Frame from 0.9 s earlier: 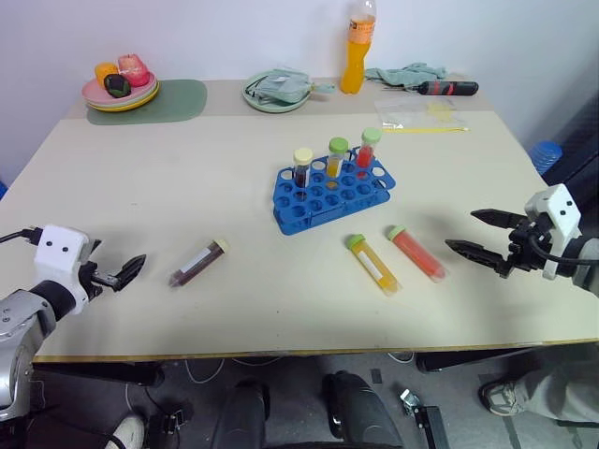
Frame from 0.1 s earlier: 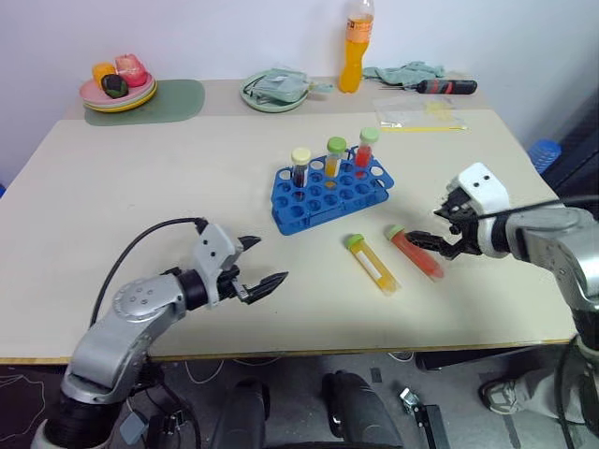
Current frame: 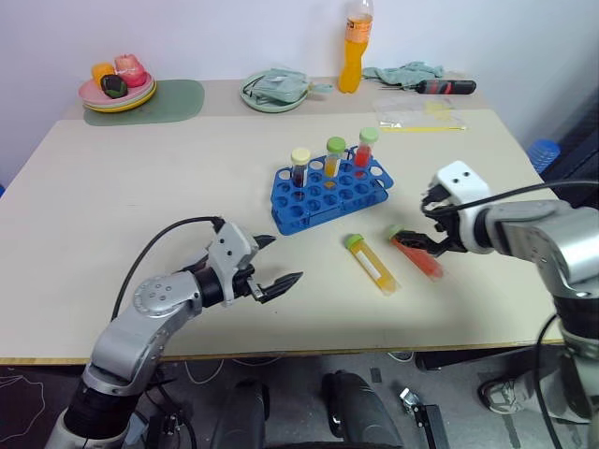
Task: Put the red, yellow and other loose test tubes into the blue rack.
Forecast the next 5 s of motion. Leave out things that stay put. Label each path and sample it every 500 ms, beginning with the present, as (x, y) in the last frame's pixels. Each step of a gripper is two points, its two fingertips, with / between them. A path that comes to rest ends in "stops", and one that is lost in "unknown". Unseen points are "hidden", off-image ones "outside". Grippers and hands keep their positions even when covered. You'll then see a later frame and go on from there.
red test tube with light green cap: (416, 254) (415, 254) (411, 243) (394, 190) (379, 152) (376, 158) (374, 164) (372, 171) stops
yellow test tube with green cap: (373, 265) (373, 265) (373, 264) (369, 263) (366, 262) (365, 262) (364, 261) (363, 261) (371, 261) (362, 206) (351, 177)
left gripper: (303, 272)/(276, 238) (307, 280)/(281, 245) (310, 282)/(283, 246) (310, 261)/(280, 228) (309, 243)/(277, 213) (309, 245)/(278, 214) (310, 249)/(279, 217) (311, 253)/(281, 221) (310, 267)/(282, 233) (305, 271)/(276, 239) (306, 269)/(278, 236)
right gripper: (393, 237)/(423, 210) (396, 245)/(417, 224) (395, 239)/(411, 224) (384, 180)/(402, 176) (373, 138)/(394, 141) (369, 164)/(392, 160) (366, 196)/(392, 184) (363, 228)/(392, 208) (355, 255)/(376, 241) (349, 202)/(370, 191) (341, 170)/(362, 165)

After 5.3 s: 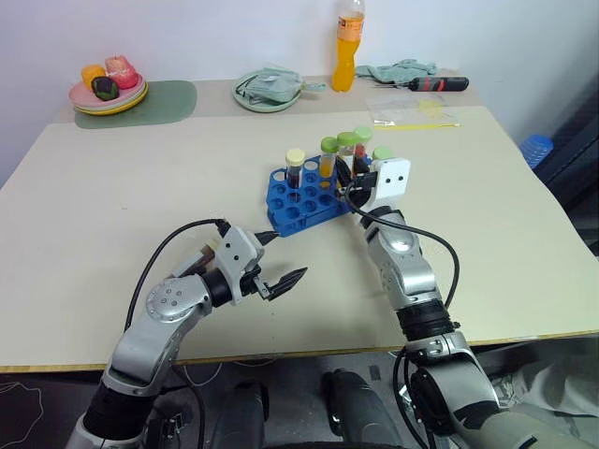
red test tube with light green cap: (376, 171) (375, 171) (373, 170) (373, 170) (373, 170) (373, 170) (380, 172) (391, 174) stops
yellow test tube with green cap: (344, 166) (344, 165) (343, 165) (342, 172) (341, 181) (341, 181) (348, 183) (358, 185) stops
dark brown test tube with cream cap: (193, 264) (191, 265) (189, 266) (188, 266) (187, 267) (188, 268) (205, 226) (249, 168) (300, 175) (324, 181) (328, 182)
left gripper: (308, 268)/(280, 234) (308, 267)/(280, 233) (308, 267)/(280, 233) (295, 257)/(264, 226) (271, 241)/(239, 215) (214, 260)/(197, 240) (223, 220)/(207, 206) (268, 157)/(246, 147) (314, 167)/(294, 157) (337, 173)/(316, 164) (342, 174)/(320, 166)
right gripper: (337, 156)/(357, 156) (336, 155)/(355, 155) (335, 154)/(355, 155) (333, 145)/(359, 141) (329, 129)/(365, 116) (322, 258)/(335, 218) (319, 276)/(330, 238) (330, 258)/(346, 229) (340, 252)/(358, 226) (343, 248)/(363, 224) (343, 248)/(363, 223)

